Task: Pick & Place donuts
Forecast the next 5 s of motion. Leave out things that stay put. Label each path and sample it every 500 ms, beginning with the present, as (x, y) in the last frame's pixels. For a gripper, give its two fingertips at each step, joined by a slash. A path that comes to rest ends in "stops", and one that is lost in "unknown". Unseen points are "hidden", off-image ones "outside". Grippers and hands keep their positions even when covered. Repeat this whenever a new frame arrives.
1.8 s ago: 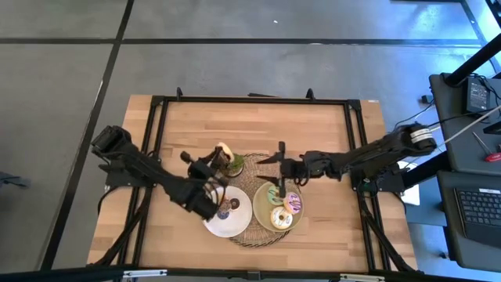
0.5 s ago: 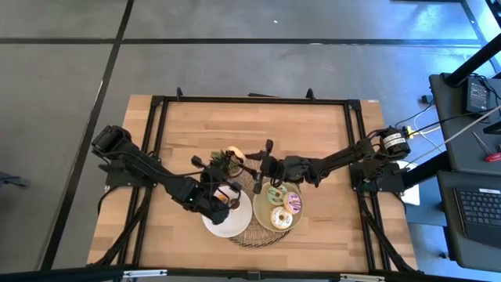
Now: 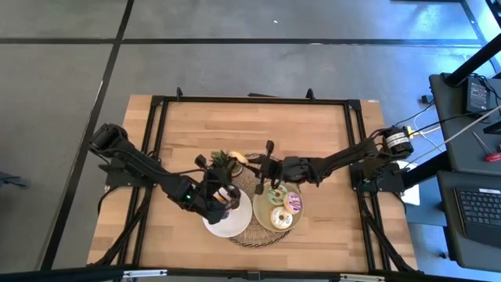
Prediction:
chocolate-frosted donut: (238, 158) (265, 175) (265, 188) (265, 201) (265, 207) (264, 206) (263, 205) (262, 205) (260, 213) stops
robot's left gripper: (233, 159)/(236, 161) (229, 171)/(234, 178) stops
robot's right gripper: (241, 163)/(241, 161) (267, 180)/(267, 178) (275, 207)/(275, 206) (272, 213)/(272, 212) (270, 210)/(270, 209) (269, 210)/(269, 209) (268, 210)/(269, 209) (268, 211)/(268, 209) (265, 219)/(266, 217) (268, 222)/(268, 220) (267, 223)/(267, 216)

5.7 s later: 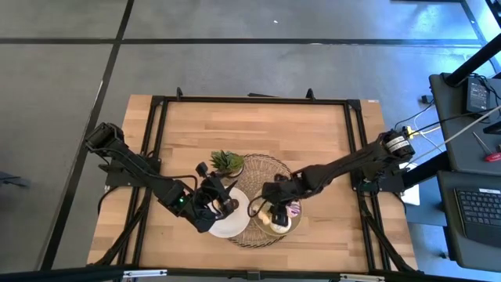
robot's left gripper: (233, 173)/(237, 180) (235, 183)/(238, 191) (244, 224)/(245, 231) (254, 215)/(255, 223) (262, 202)/(264, 209) (260, 198)/(261, 205) (240, 212)/(242, 219) (253, 209)/(255, 216) (265, 204)/(266, 211) (261, 207)/(262, 214) (251, 188)/(252, 196)
robot's right gripper: (268, 213)/(268, 204) (280, 187)/(283, 177) (275, 190)/(276, 180) (279, 190)/(280, 180) (281, 189)/(283, 179) (283, 187)/(284, 177) (283, 185)/(284, 174) (282, 185)/(284, 175) (283, 187)/(284, 177) (283, 186)/(285, 176) (298, 176)/(300, 166)

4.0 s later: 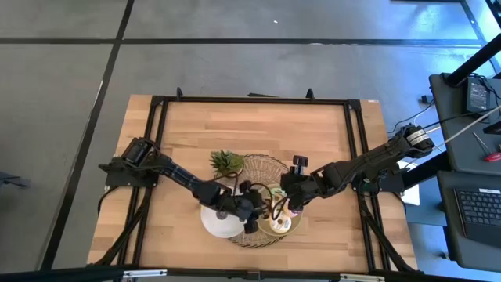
robot's left gripper: (265, 204)/(266, 211) (261, 207)/(262, 214) (251, 188)/(252, 196) (232, 164)/(234, 171) (218, 163)/(218, 170) (208, 159)/(207, 166) (200, 153)/(199, 159) (199, 150)/(198, 156) (199, 145)/(199, 151) stops
robot's right gripper: (283, 187)/(284, 177) (283, 186)/(285, 176) (298, 176)/(300, 166) (312, 169)/(314, 159) (315, 169)/(316, 159) (311, 171)/(311, 161) (318, 166)/(318, 157) (317, 168)/(317, 158) (316, 154)/(319, 145) (319, 146)/(323, 138) (319, 146)/(323, 138)

